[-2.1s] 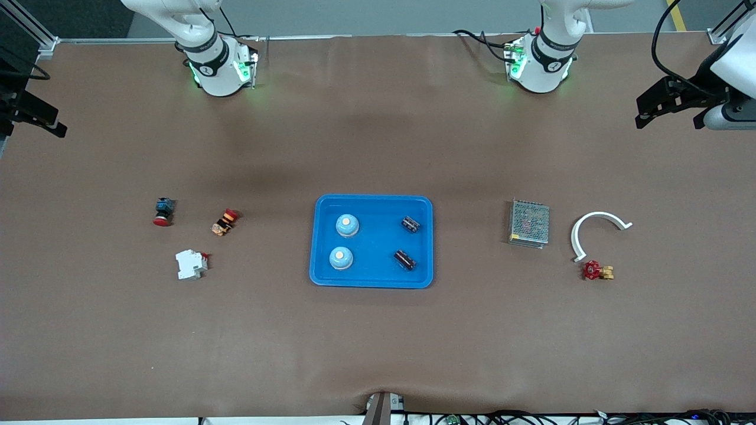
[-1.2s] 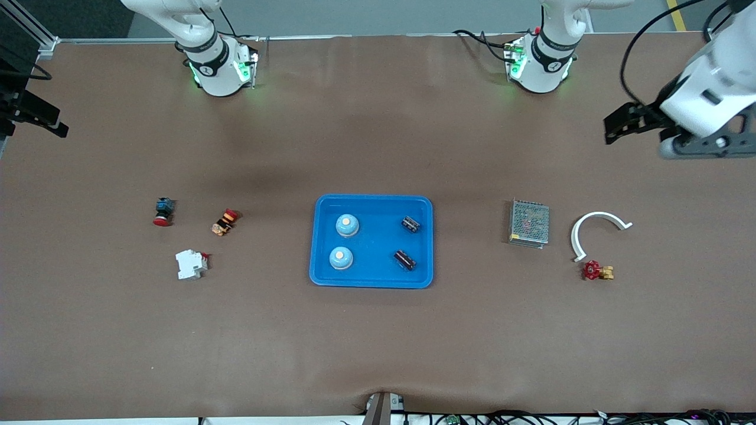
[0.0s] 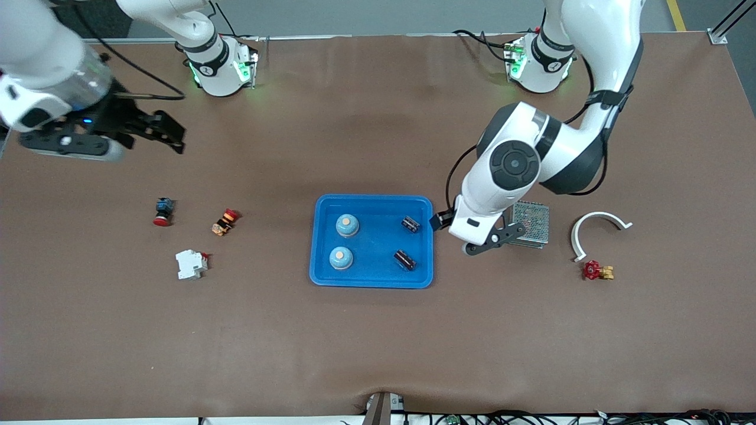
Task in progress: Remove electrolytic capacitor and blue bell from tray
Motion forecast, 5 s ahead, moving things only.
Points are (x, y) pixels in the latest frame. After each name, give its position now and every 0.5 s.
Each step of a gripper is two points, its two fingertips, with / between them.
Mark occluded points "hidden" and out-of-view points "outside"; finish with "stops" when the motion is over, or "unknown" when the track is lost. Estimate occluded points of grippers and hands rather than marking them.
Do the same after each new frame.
robot's left gripper: (441, 226)/(474, 212) (413, 227)/(439, 209) (401, 231)/(422, 212) (403, 233)/(418, 217) (406, 228)/(414, 221) (405, 232)/(412, 224) (430, 235)/(438, 227) (481, 231)/(489, 223) (537, 216)/(547, 209) (556, 202)/(566, 196) (564, 198)/(574, 192)
robot's right gripper: (136, 145)/(183, 149) (232, 167)/(274, 171) (277, 199)/(315, 204) (288, 213)/(324, 219) (302, 221)/(337, 226) (314, 224)/(348, 227) (321, 225)/(353, 227) (323, 226)/(354, 228) (326, 223)/(357, 223) stops

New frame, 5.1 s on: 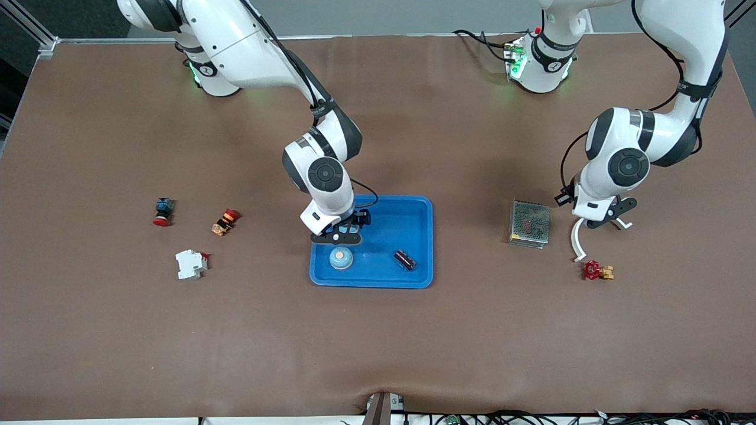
blue bell: (346, 224) (346, 224) (346, 224) (346, 224) (338, 224) (289, 220) (222, 224) (160, 240) (145, 262) (147, 273) (150, 276)
robot's left gripper: (565, 198)/(574, 192) (562, 202)/(571, 197) (557, 208)/(574, 198) (561, 219)/(589, 204) (524, 233)/(553, 215) (444, 246)/(468, 224) (401, 265)/(421, 242) (396, 270)/(412, 253) (392, 266)/(408, 250) (397, 263)/(407, 253) (404, 260)/(411, 253)
robot's right gripper: (329, 225)/(360, 225) (331, 226)/(361, 226) (332, 225)/(362, 225) (337, 226)/(358, 226) (335, 227)/(356, 226) (281, 218)/(306, 213) (206, 225)/(231, 212) (144, 249)/(165, 231) (132, 274)/(150, 255) (135, 282)/(152, 264) (139, 286)/(156, 268)

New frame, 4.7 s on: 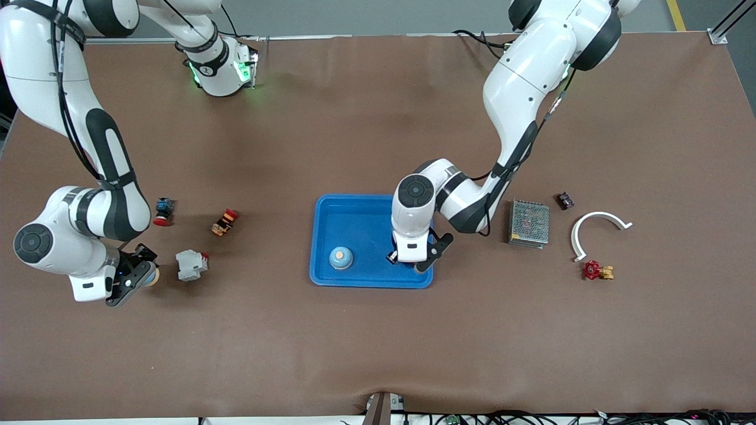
black electrolytic capacitor: hidden hidden hidden hidden (641, 259) (650, 251) (642, 244) (620, 243) (605, 241) stops
robot's left gripper: (401, 260)/(407, 253) (415, 266)/(422, 258) (484, 273)/(493, 264) (551, 271)/(560, 263) (610, 262)/(621, 255) (646, 247)/(658, 241) (640, 243)/(650, 238) (612, 243)/(621, 238) (598, 241)/(606, 236) (600, 251)/(621, 237) (619, 263)/(650, 244)
robot's right gripper: (136, 284)/(153, 266) (140, 286)/(157, 268) (141, 287)/(158, 269) (141, 286)/(158, 268) (139, 289)/(160, 266) (139, 286)/(163, 262) (165, 274)/(198, 261) (234, 252)/(269, 260) (279, 248)/(306, 269) (304, 251)/(328, 272) (316, 250)/(341, 269)

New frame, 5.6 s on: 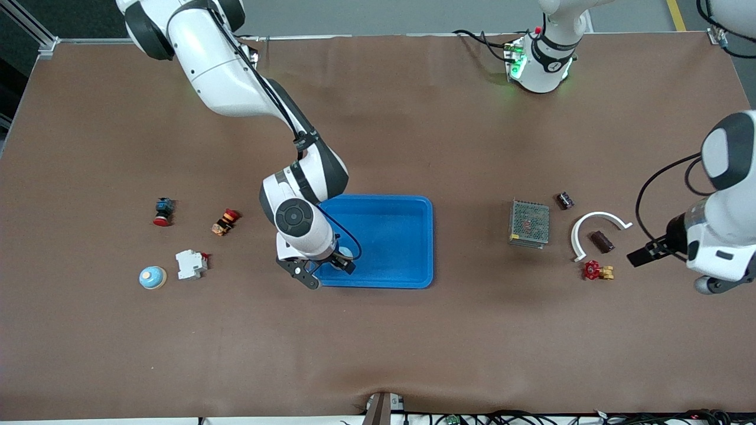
blue bell: (340, 257) (340, 257) (340, 257) (340, 257) (340, 257) (340, 257) (340, 257) hidden (216, 235) (181, 233) (169, 229)
robot's left gripper: (632, 260)/(668, 242) (656, 227)/(704, 216) (655, 177)/(708, 171) (657, 148)/(710, 143) stops
robot's right gripper: (321, 249)/(346, 267) (322, 249)/(347, 266) (327, 248)/(352, 265) (328, 248)/(352, 265) (329, 249)/(352, 264) (333, 252)/(351, 263) (333, 251)/(351, 262) (305, 233)/(327, 240) (212, 232)/(238, 230) (162, 235)/(187, 227) (155, 231)/(177, 222)

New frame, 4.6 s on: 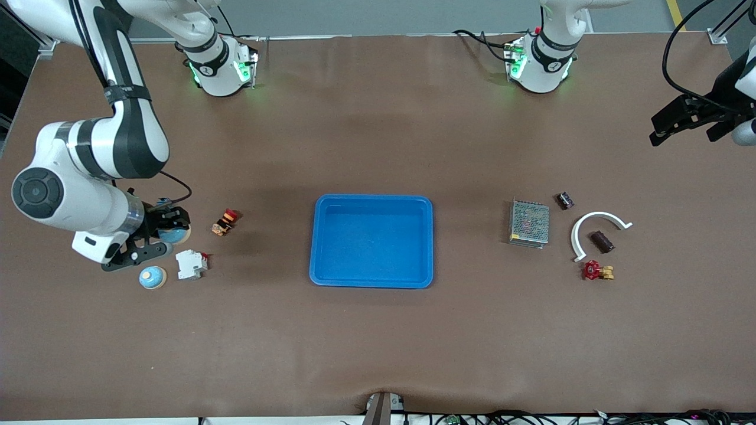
blue bell: (176, 233) (171, 228) (184, 223) (190, 222) stops
robot's right gripper: (161, 234)/(185, 226) (157, 230)/(178, 221) (170, 225)/(190, 216) (178, 223)/(197, 215) (181, 223)/(200, 215) (182, 224)/(201, 215) (182, 224)/(202, 215) (170, 231)/(199, 218) (140, 229)/(174, 220) (86, 195)/(129, 187) (42, 163)/(89, 161)

